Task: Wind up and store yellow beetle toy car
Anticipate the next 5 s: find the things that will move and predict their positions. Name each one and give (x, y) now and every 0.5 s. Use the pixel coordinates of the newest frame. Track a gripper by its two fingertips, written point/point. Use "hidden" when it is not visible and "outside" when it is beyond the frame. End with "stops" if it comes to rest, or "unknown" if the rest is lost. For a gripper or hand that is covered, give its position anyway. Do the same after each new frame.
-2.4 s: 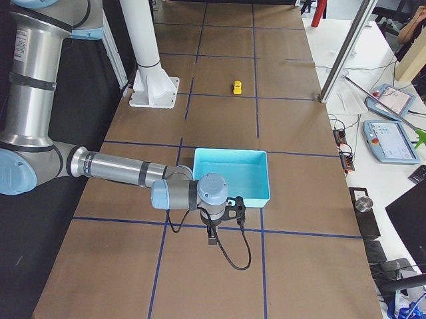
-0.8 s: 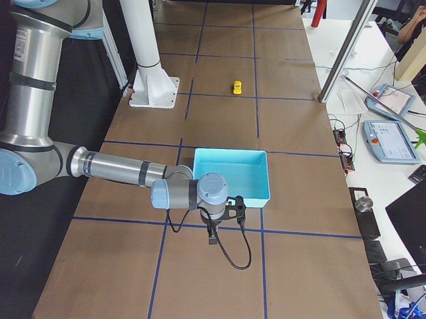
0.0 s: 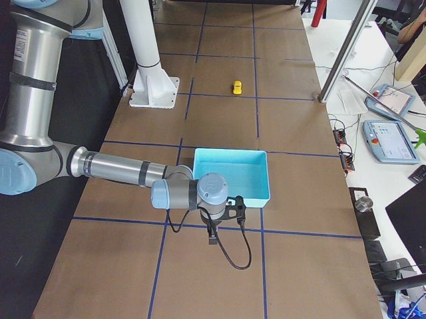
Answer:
robot's left gripper: outside (256, 1)/(252, 7) (256, 13)/(248, 19) (246, 30)/(234, 33) (241, 43)/(227, 42) (240, 53)/(226, 51) (243, 63)/(229, 61) (243, 74)/(229, 72) (243, 77)/(229, 76) (245, 79)/(231, 78) (247, 81)/(233, 80)

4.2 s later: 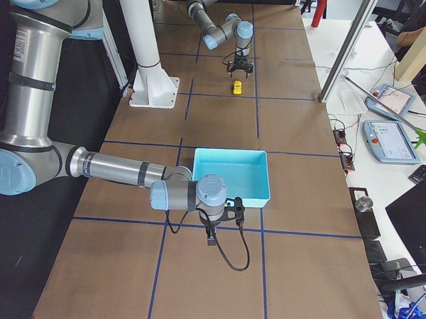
robot's left gripper: (244, 78)/(230, 77) (246, 79)/(232, 79) (247, 82)/(233, 81) (244, 85)/(230, 84) (244, 86)/(231, 86) (244, 87)/(232, 87) stops

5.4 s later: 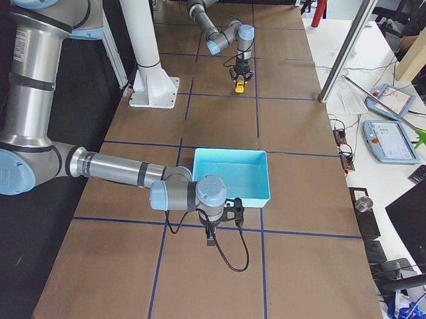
yellow beetle toy car: (240, 86) (239, 85) (239, 85) (239, 84) (238, 79) (238, 81) (237, 88) (236, 95) (234, 119) (232, 148) (232, 148)
robot's left gripper: (242, 87)/(236, 86) (243, 87)/(236, 87) (243, 87)/(236, 86) (242, 86)/(235, 85) (241, 80)/(235, 79) (241, 73)/(235, 72) (242, 64)/(235, 63) (245, 60)/(232, 59) (248, 56)/(235, 55) (250, 47)/(237, 46) (250, 36)/(237, 36)
robot's right gripper: (210, 216)/(210, 239) (210, 216)/(210, 239) (209, 216)/(210, 239) (209, 216)/(210, 239) (209, 216)/(210, 239) (209, 216)/(210, 240) (210, 216)/(210, 239) (210, 216)/(210, 239) (210, 216)/(210, 239) (210, 216)/(211, 239) (211, 209)/(213, 231)

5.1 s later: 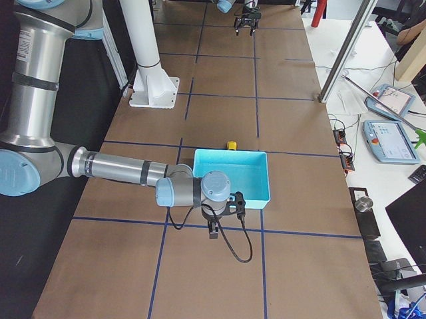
robot's left gripper: (250, 34)/(237, 34) (251, 18)/(242, 21) (250, 5)/(245, 9) outside outside outside outside outside stops
robot's right gripper: (211, 206)/(214, 228) (213, 180)/(221, 199) (213, 159)/(224, 176) (216, 143)/(229, 156) (220, 140)/(235, 151) (223, 138)/(239, 148) (229, 112)/(245, 122) (227, 115)/(246, 121) (223, 118)/(242, 121) (220, 127)/(239, 129) (224, 140)/(242, 141)

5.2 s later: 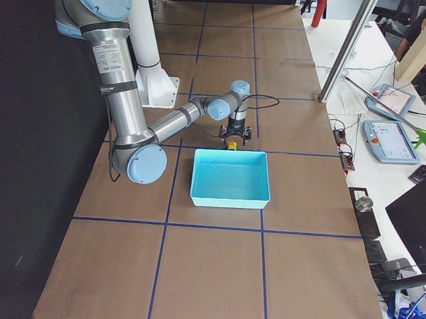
yellow beetle toy car: (232, 148) (232, 148) (232, 145) (233, 141) (232, 142) (227, 151) (223, 160) (222, 169) (222, 176) stops
robot's right gripper: (225, 143)/(242, 144) (222, 146)/(239, 147) (221, 148)/(238, 149) (228, 149)/(236, 149) (228, 138)/(237, 138) (223, 138)/(232, 139) (217, 157)/(227, 158) (214, 172)/(224, 172) (218, 177)/(227, 177) (219, 176)/(229, 177) (215, 174)/(231, 175)

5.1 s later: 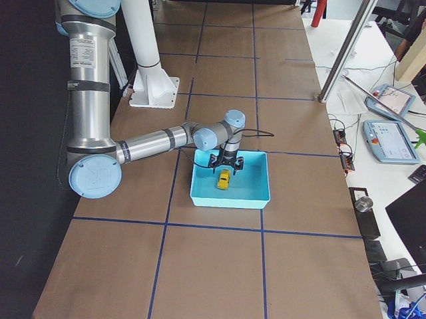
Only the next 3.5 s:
robot's right gripper: (214, 173)/(232, 174) (219, 169)/(238, 171) (225, 176)/(246, 183) (222, 191)/(239, 208) (219, 196)/(219, 220) (220, 200)/(218, 224) (219, 204)/(217, 228) (216, 205)/(214, 229)

